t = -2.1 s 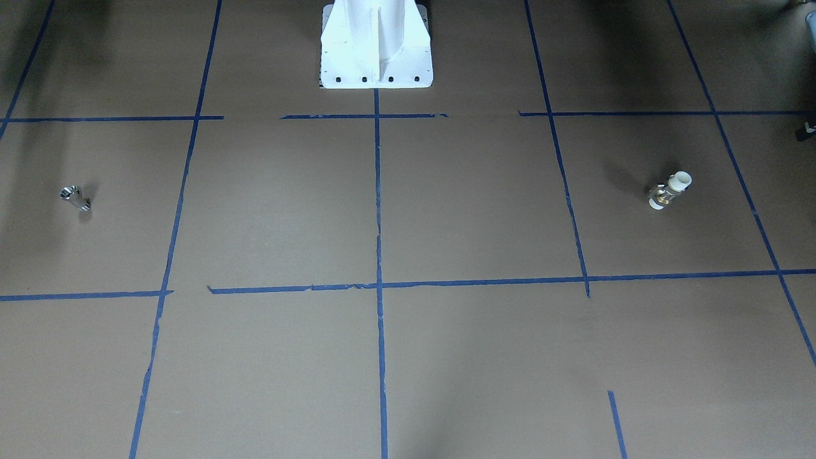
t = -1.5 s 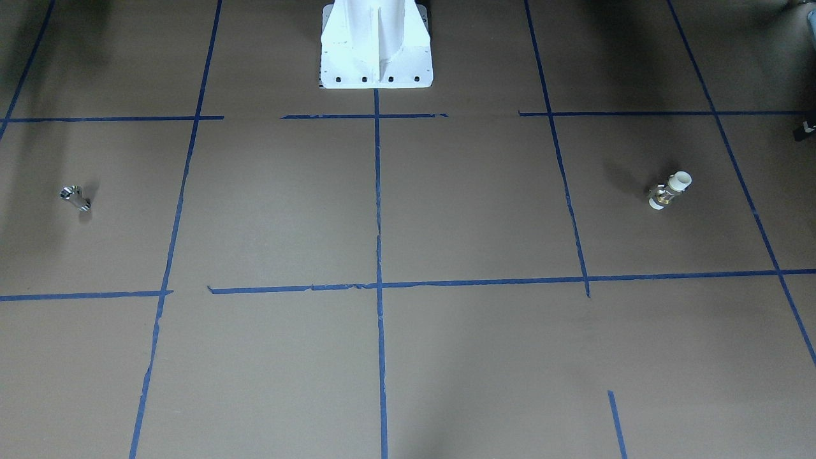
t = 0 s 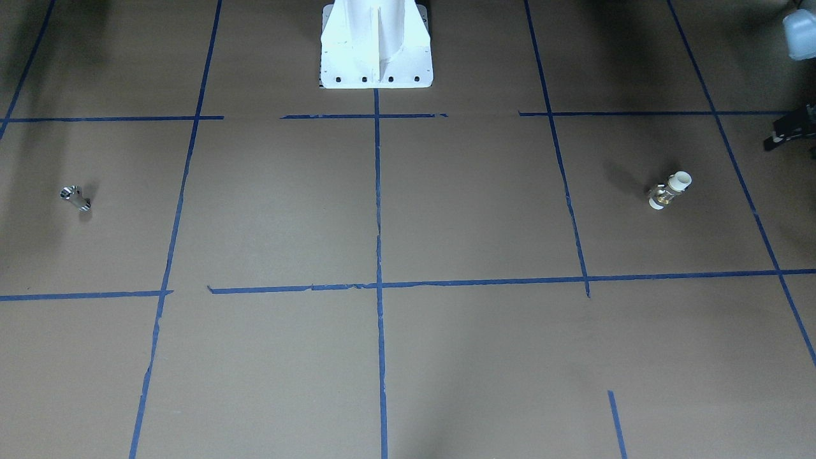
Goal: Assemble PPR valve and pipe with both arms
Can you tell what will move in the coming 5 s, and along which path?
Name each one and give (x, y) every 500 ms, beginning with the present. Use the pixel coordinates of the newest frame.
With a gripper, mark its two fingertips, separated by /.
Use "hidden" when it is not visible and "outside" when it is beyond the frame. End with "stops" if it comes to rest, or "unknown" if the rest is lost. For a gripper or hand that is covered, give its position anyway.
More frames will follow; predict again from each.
white and brass PPR valve: (669, 190) (669, 190) (669, 190) (669, 190) (637, 193) (601, 195) (557, 195) (470, 179) (391, 165) (386, 173) (381, 181)
robot's left gripper: (774, 165)/(733, 161) (713, 177)/(675, 178) (697, 183)/(660, 184) (694, 183)/(660, 184) (683, 184)/(666, 184) (674, 188)/(659, 187) (566, 188)/(551, 187) (428, 160)/(410, 160) (387, 165)/(370, 165) (387, 176)/(370, 177) (387, 178)/(370, 179)

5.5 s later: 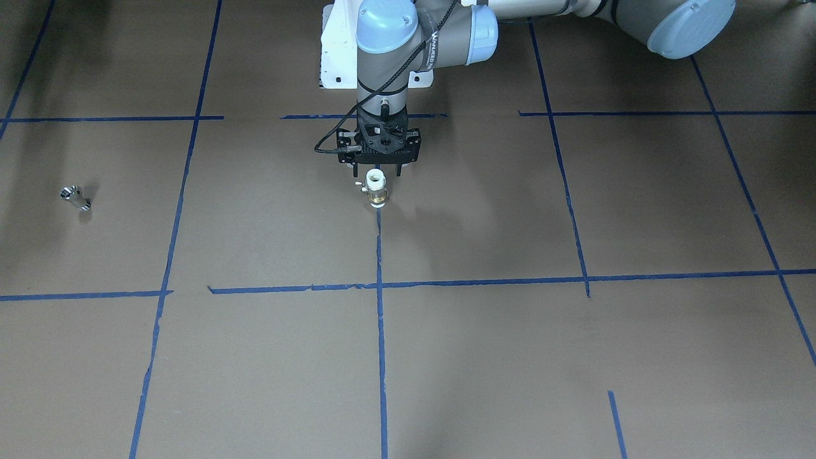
small chrome pipe fitting: (75, 198) (75, 198) (75, 198) (75, 198) (75, 198) (76, 197) (79, 196) (82, 195) (194, 180) (325, 163) (344, 165)
robot's left gripper: (394, 176)/(359, 176) (392, 166)/(351, 166) (406, 157)/(363, 155) (415, 155)/(372, 153) (419, 156)/(376, 154) (421, 157)/(379, 155) (422, 157)/(379, 155) (423, 154)/(380, 152) (440, 149)/(397, 146) (485, 140)/(443, 138) (500, 134)/(459, 132)
robot's right gripper: outside outside (22, 164)/outside (75, 179)/(29, 187) (98, 186)/(53, 194) (104, 192)/(63, 200) (99, 197)/(76, 201) (110, 191)/(96, 194) (207, 178)/(195, 181) (340, 162)/(327, 163) (380, 165)/(367, 163)

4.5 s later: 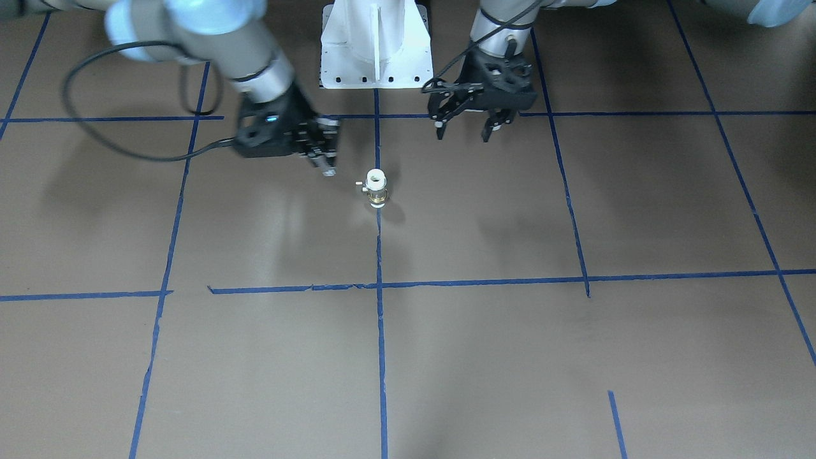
small chrome pipe fitting: (324, 163) (342, 165) (361, 166) (375, 167) stops
robot's left gripper: (482, 141)/(440, 139) (500, 134)/(459, 132) (499, 133)/(457, 130) (498, 133)/(456, 130) (498, 132)/(456, 130) (498, 132)/(456, 129) (499, 132)/(456, 129) (499, 132)/(457, 129) (516, 138)/(473, 135) (576, 145)/(529, 140) (672, 141)/(623, 131)
robot's right gripper: (334, 162)/(320, 163) (380, 165)/(367, 164) (384, 164)/(371, 162) (385, 167)/(372, 165) (384, 169)/(371, 168) (384, 169)/(371, 167) (391, 169)/(371, 167) (398, 168)/(368, 164) (379, 146)/(335, 144) (265, 131)/(222, 130) (111, 139)/(61, 143)

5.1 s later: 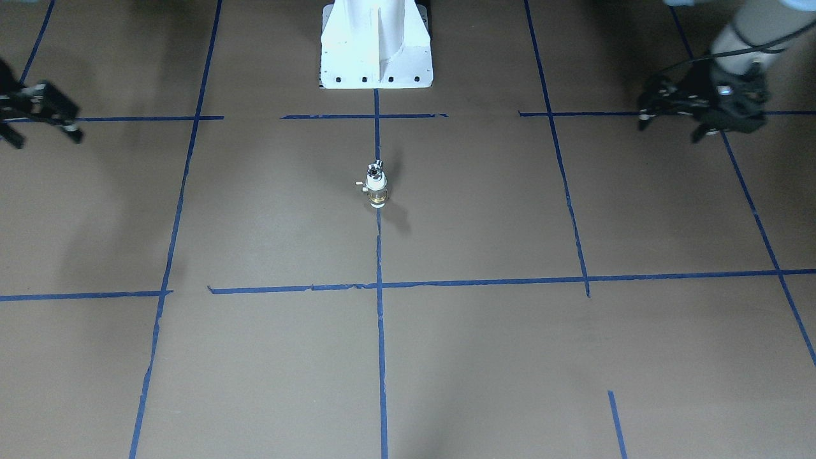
robot's left gripper: (705, 138)/(656, 126) (814, 139)/(765, 123) outside/(801, 131) outside/(812, 130) outside outside outside outside stops
robot's right gripper: (67, 140)/(15, 146) outside outside outside outside outside stops

